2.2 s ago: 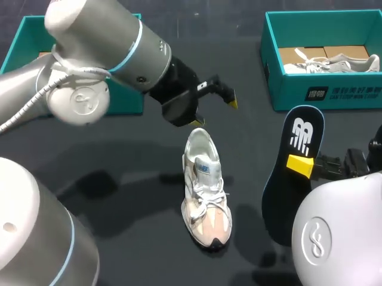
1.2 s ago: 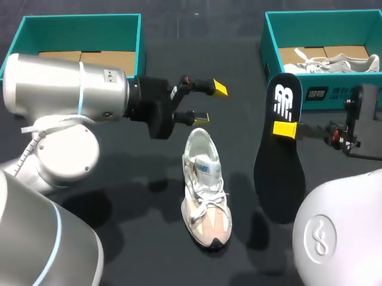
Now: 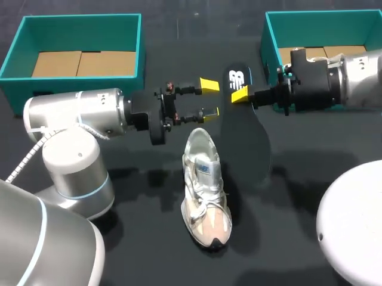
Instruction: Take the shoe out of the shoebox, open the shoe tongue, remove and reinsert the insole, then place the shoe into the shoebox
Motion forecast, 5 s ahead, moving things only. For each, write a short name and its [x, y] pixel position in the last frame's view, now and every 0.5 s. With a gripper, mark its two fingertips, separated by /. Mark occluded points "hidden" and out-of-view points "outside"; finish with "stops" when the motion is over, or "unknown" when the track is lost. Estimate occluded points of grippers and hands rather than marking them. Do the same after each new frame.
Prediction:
black and blue insole: [245, 128] [239, 125] [234, 122] [237, 114] [237, 108] [238, 106] [238, 103] [224, 110] [215, 113] [212, 99] [209, 94]
robot's left gripper: [219, 89]/[219, 111] [222, 87]/[222, 110] [224, 84]/[224, 107] [227, 87]/[226, 110] [232, 95]/[230, 107] [234, 101]/[234, 104] [234, 101]/[233, 103] [220, 107]/[220, 109] [211, 111]/[211, 113] [208, 99]/[208, 101] [207, 98]/[208, 100]
robot's right gripper: [229, 98]/[230, 99] [223, 93]/[223, 94] [223, 93]/[223, 94] [226, 85]/[226, 87] [225, 80]/[225, 82] [226, 80]/[226, 82] [227, 78]/[227, 85] [247, 76]/[245, 103] [254, 78]/[251, 106] stops

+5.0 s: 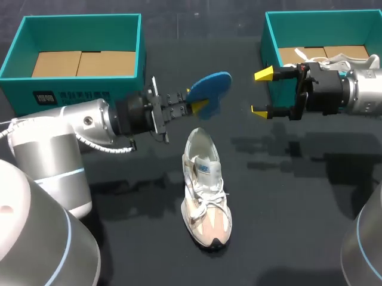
black and blue insole: [209, 94] [208, 86] [207, 79] [204, 80] [205, 91] [207, 103] [209, 110] [210, 113] stops
robot's left gripper: [207, 98]/[208, 100] [206, 89]/[207, 91] [207, 86]/[208, 87] [204, 81]/[205, 82] [204, 84]/[204, 84] [206, 94]/[206, 93] [207, 97]/[207, 96] [209, 101]/[209, 100] stops
robot's right gripper: [254, 78]/[251, 106] [254, 78]/[251, 106] [254, 78]/[251, 106] [254, 78]/[251, 106] [254, 78]/[251, 106] [254, 78]/[251, 106] [254, 79]/[255, 104] [251, 70]/[261, 90] [243, 66]/[265, 78] [224, 67]/[257, 70] [208, 70]/[246, 65]

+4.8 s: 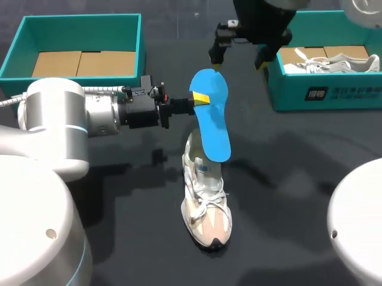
black and blue insole: [211, 113] [211, 113] [211, 113] [211, 113] [211, 113] [210, 113] [210, 112] [209, 107] [205, 83] [206, 76] [207, 71]
robot's left gripper: [209, 101]/[209, 100] [209, 101]/[209, 100] [209, 101]/[209, 100] [209, 101]/[209, 100] [209, 101]/[209, 100] [209, 101]/[209, 100] [209, 101]/[209, 100] [207, 99]/[208, 98] [205, 77]/[205, 77] stops
robot's right gripper: [214, 69]/[251, 67] [205, 72]/[244, 64] [219, 65]/[259, 63] [234, 65]/[272, 70] [246, 69]/[277, 84] [247, 77]/[268, 99] [254, 84]/[264, 109] [255, 87]/[259, 112] [253, 85]/[255, 112] stops

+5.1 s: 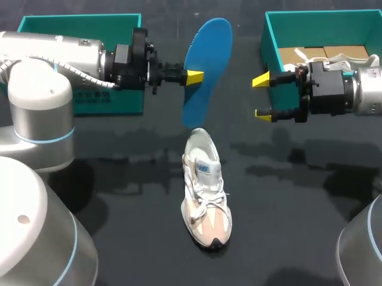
black and blue insole: [207, 71] [209, 69] [211, 75] [209, 92] [210, 100] [215, 101] [217, 99] [220, 98] stops
robot's left gripper: [203, 75]/[203, 76] [205, 77]/[205, 78] [207, 82]/[207, 84] [206, 94]/[206, 96] [208, 98]/[208, 100] [213, 102]/[213, 103] [216, 100]/[216, 101] [218, 97]/[218, 99] stops
robot's right gripper: [252, 84]/[255, 111] [252, 84]/[255, 111] [252, 84]/[255, 111] [252, 84]/[255, 111] [252, 84]/[255, 111] [248, 85]/[248, 112] [235, 94]/[236, 117] [225, 104]/[226, 116] [219, 107]/[220, 115] [216, 107]/[217, 113] [217, 108]/[217, 110]

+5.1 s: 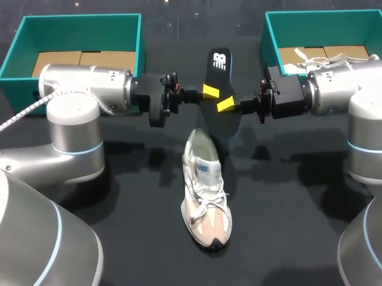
black and blue insole: [220, 97] [221, 91] [221, 83] [219, 75] [215, 70] [210, 70] [208, 70] [207, 72] [205, 76] [202, 83] [200, 90]
robot's left gripper: [219, 96]/[218, 97] [204, 92]/[201, 112] [202, 92]/[197, 123] [192, 85]/[184, 121] [180, 84]/[175, 119] [176, 88]/[171, 124] [171, 103]/[164, 134] [171, 105]/[163, 133] [175, 115]/[167, 144] [174, 127]/[167, 156] [175, 138]/[168, 168]
robot's right gripper: [217, 108]/[217, 109] [221, 102]/[222, 103] [220, 102]/[221, 103] [216, 95]/[216, 96] [212, 93]/[212, 93] [208, 93]/[208, 93] [206, 93]/[206, 93] [205, 95]/[205, 94] [202, 103]/[201, 103] [200, 108]/[199, 108] [197, 115]/[197, 114]

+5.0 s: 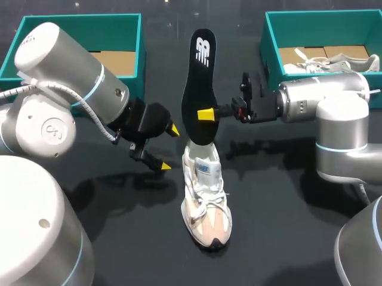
black and blue insole: [200, 89] [198, 92] [196, 94] [196, 95] [197, 94] [195, 96] [196, 100] [199, 109] [199, 116] [200, 121] [201, 125]
robot's left gripper: [175, 138]/[168, 168] [174, 141]/[169, 170] [176, 146]/[172, 175] [178, 146]/[173, 175] [178, 143]/[176, 171] stops
robot's right gripper: [197, 115]/[197, 114] [196, 118]/[195, 117] [193, 120]/[192, 119] [192, 120]/[192, 119] [194, 120]/[193, 119] [192, 122]/[192, 121] [193, 125]/[193, 124] [196, 132]/[196, 131] [196, 140]/[196, 139] [196, 146]/[196, 145] [198, 149]/[198, 148]

